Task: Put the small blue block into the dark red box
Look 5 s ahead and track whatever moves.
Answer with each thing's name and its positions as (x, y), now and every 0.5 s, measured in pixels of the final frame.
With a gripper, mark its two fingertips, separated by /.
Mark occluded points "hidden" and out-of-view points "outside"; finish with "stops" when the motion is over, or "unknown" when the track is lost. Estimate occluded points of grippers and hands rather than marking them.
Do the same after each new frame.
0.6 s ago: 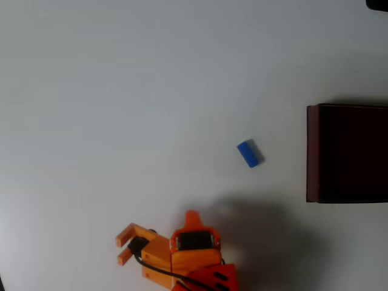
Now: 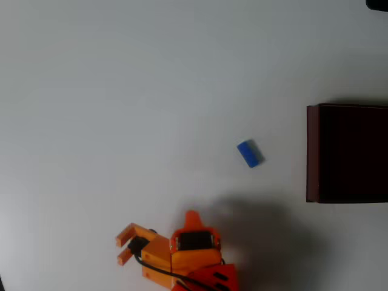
small blue block: (248, 154) (248, 154) (248, 154) (248, 154) hidden hidden hidden hidden hidden hidden (354, 150)
orange robot gripper: (192, 212)/(191, 216) (208, 192)/(206, 197) (224, 173)/(221, 178) (260, 155)/(244, 168) (266, 150)/(242, 164) (259, 151)/(243, 160) (276, 152)/(264, 159) (326, 156)/(313, 163) (349, 163)/(336, 170) (261, 189)/(254, 195) (173, 215)/(172, 220)

